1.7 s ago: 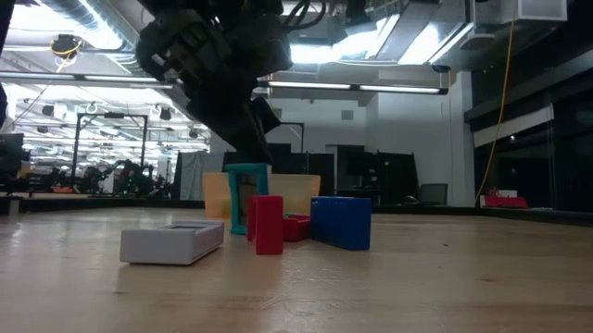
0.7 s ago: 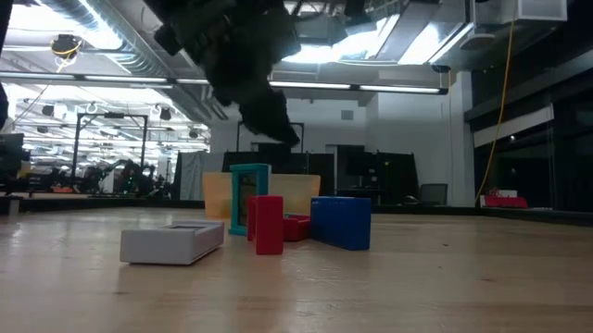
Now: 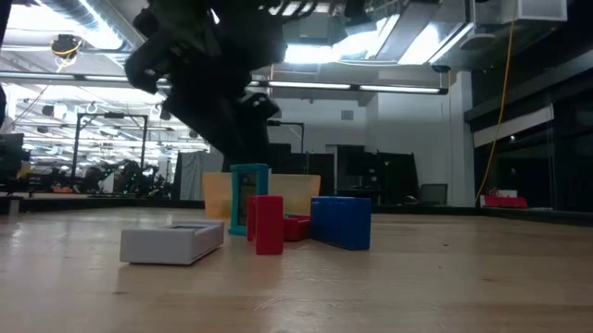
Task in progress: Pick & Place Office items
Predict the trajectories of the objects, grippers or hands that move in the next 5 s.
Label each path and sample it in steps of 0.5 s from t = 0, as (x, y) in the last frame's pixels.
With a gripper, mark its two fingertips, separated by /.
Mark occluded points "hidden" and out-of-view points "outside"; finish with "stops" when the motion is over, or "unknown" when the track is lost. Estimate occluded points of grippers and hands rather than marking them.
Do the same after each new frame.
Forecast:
teal digital clock: (249, 199) (254, 164) (259, 129) (264, 93) hidden hidden hidden hidden hidden hidden hidden
robot's left gripper: (267, 166)/(241, 158) (266, 199)/(241, 194) (254, 199)/(250, 197) (269, 104)/(268, 99) outside outside outside (170, 123)/(178, 97) (220, 175)/(234, 162) (246, 208)/(264, 206) (243, 221)/(262, 219)

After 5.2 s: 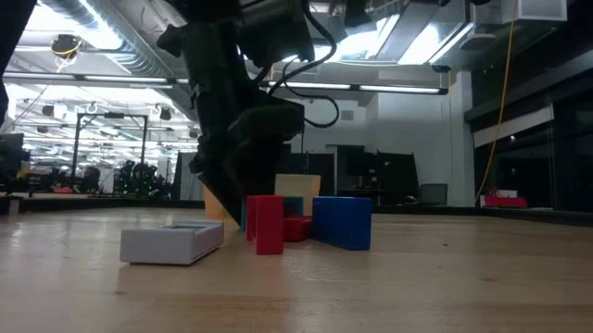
teal digital clock: (272, 214) (273, 214) (270, 204) (251, 156) (152, 79) (30, 3) hidden hidden hidden hidden hidden
robot's left gripper: (236, 236)/(255, 238) (238, 240)/(249, 243) (246, 231)/(249, 231) (239, 188)/(242, 184) (175, 107)/(176, 99) outside outside outside outside outside (190, 83)/(184, 55)

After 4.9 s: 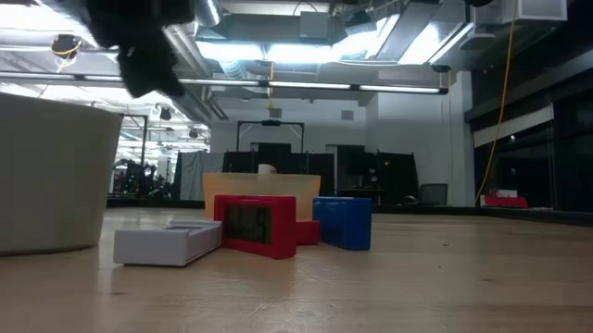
red digital clock: (255, 225) (255, 225) (255, 225) (255, 225) (255, 225) (254, 225) (261, 222) (291, 162) (241, 49) (175, 6) hidden
white digital clock: (168, 243) (168, 243) (168, 243) (168, 243) (168, 243) (167, 243) (162, 244) (157, 246) stops
robot's left gripper: (178, 95)/(173, 69) (252, 71)/(247, 46) (296, 82)/(275, 61) (304, 127)/(282, 98) (274, 164)/(250, 145) (262, 220)/(235, 213) (267, 218)/(262, 216) (280, 181)/(277, 177) (247, 80)/(242, 72) (189, 21)/(184, 8) (102, 61)/(96, 51)

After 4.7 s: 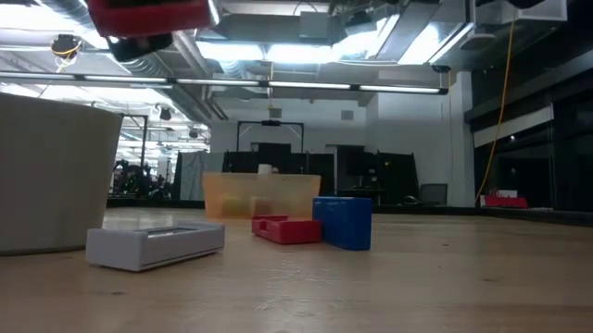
robot's left gripper: (170, 18)/(166, 4) (50, 89)/(41, 80) (49, 159)/(43, 153) (56, 183)/(50, 178) (80, 162)/(85, 124) (206, 49)/outside (261, 88)/(257, 64) (302, 167)/(276, 162) (305, 184)/(259, 180) (301, 222)/(250, 224) (291, 252)/(255, 259)

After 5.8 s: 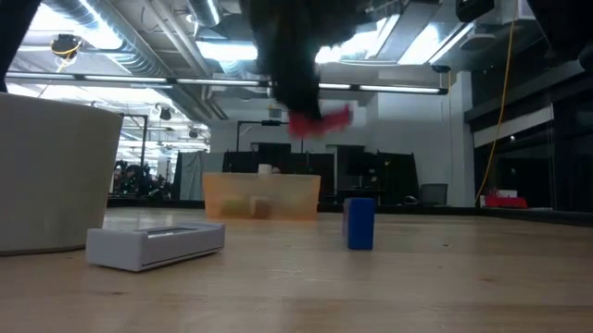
red digital clock: (320, 123) hidden (28, 79) (0, 102) hidden hidden hidden hidden hidden hidden hidden
blue digital clock: (359, 223) (359, 223) (359, 223) (359, 223) (359, 223) (359, 223) (359, 223) (359, 223) (355, 222) (339, 220) (323, 218)
robot's left gripper: (314, 138)/(313, 129) outside (132, 45)/(137, 26) outside outside (108, 117)/(129, 59) (221, 133)/(254, 96) (282, 176)/(326, 154) (315, 194)/(364, 175) (317, 223)/(369, 205) (312, 244)/(350, 234)

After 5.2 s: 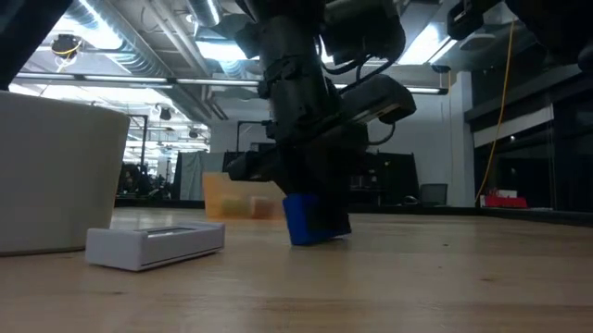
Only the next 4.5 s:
blue digital clock: (316, 217) (350, 124) (350, 48) hidden hidden hidden hidden hidden hidden hidden
white bin: (52, 174) (52, 174) (52, 174) (52, 174) (52, 174) (62, 174) (73, 174) (65, 174) (49, 173) (9, 172)
robot's left gripper: (321, 241)/(334, 238) (367, 155)/(374, 150) (348, 8)/(353, 1) outside (7, 92)/(9, 85) (80, 156)/(99, 147) (218, 102)/(248, 68) (232, 130)/(256, 102) (179, 208)/(193, 189) (78, 205)/(75, 194)

